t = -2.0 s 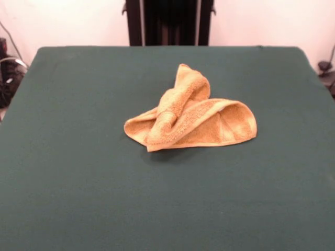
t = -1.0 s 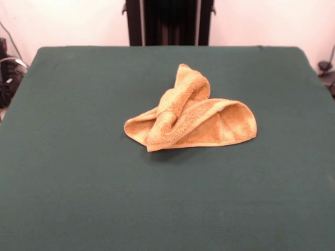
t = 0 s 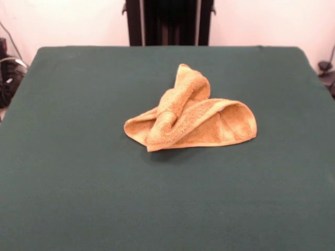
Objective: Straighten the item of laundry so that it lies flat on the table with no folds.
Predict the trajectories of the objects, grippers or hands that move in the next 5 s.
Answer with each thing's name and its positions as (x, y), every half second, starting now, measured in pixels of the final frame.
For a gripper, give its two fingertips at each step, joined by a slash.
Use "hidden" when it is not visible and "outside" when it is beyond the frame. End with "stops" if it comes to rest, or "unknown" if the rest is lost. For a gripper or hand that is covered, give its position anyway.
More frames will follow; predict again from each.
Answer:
gripper: outside (244, 35)/(220, 35) (243, 71)/(217, 71) (246, 89)/(218, 88) (245, 94)/(216, 94) (247, 95)/(218, 94) (247, 95)/(218, 94) (246, 94)/(217, 94) (231, 95)/(202, 94) (221, 96)/(191, 94) (197, 97)/(168, 95)

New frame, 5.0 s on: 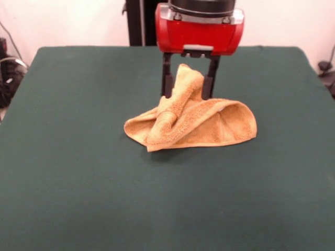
gripper: (207, 97)/(177, 95) (174, 103)/(145, 100) (174, 110)/(146, 108) (174, 110)/(146, 108) (166, 111)/(138, 108) (147, 118)/(119, 115) (147, 124)/(120, 121) (155, 131)/(128, 129) (163, 133)/(135, 131) (162, 136)/(135, 133) (150, 136)/(122, 133)

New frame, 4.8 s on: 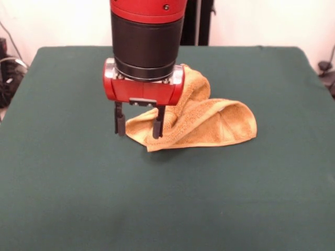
gripper: (157, 136)/(130, 133) (133, 135)/(106, 132) (126, 134)/(99, 131) (126, 134)/(99, 131) (130, 125)/(103, 121) (131, 109)/(104, 105) (129, 104)/(101, 101) (127, 114)/(100, 110) (125, 131)/(99, 128) (131, 136)/(107, 133) (139, 138)/(116, 136)

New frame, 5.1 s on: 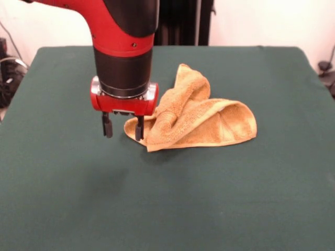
gripper: (139, 138)/(117, 136) (143, 139)/(121, 137) (144, 140)/(122, 137) (144, 141)/(122, 139) (141, 150)/(120, 148) (144, 152)/(123, 150) (144, 152)/(123, 150) (145, 153)/(124, 151) (146, 154)/(125, 152) (149, 155)/(128, 153) (149, 150)/(128, 148)

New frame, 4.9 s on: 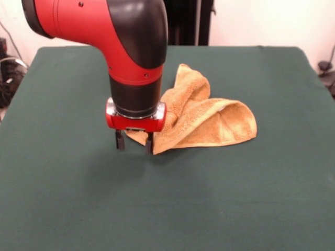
orange towel: (191, 117) (190, 116) (190, 116) (190, 116) (190, 116) (190, 116) (190, 116) (190, 116) (190, 116) (192, 116) (200, 115)
gripper: (149, 151)/(128, 149) (143, 134)/(122, 132) (136, 132)/(115, 129) (136, 133)/(115, 130) (136, 134)/(115, 131) (136, 136)/(114, 133) (136, 137)/(115, 134) (138, 136)/(116, 133) (141, 135)/(119, 132) (158, 136)/(137, 134) (183, 140)/(161, 138)

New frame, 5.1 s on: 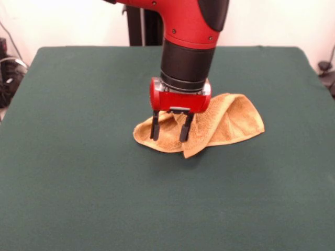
orange towel: (200, 115) (200, 115) (201, 114) (201, 114) (202, 112) (206, 105) (210, 93) (213, 86) stops
gripper: (183, 140)/(162, 139) (180, 140)/(159, 138) (181, 138)/(161, 136) (183, 136)/(162, 134) (184, 135)/(163, 132) (193, 123)/(173, 121) (213, 103)/(195, 102) (219, 99)/(201, 98) stops

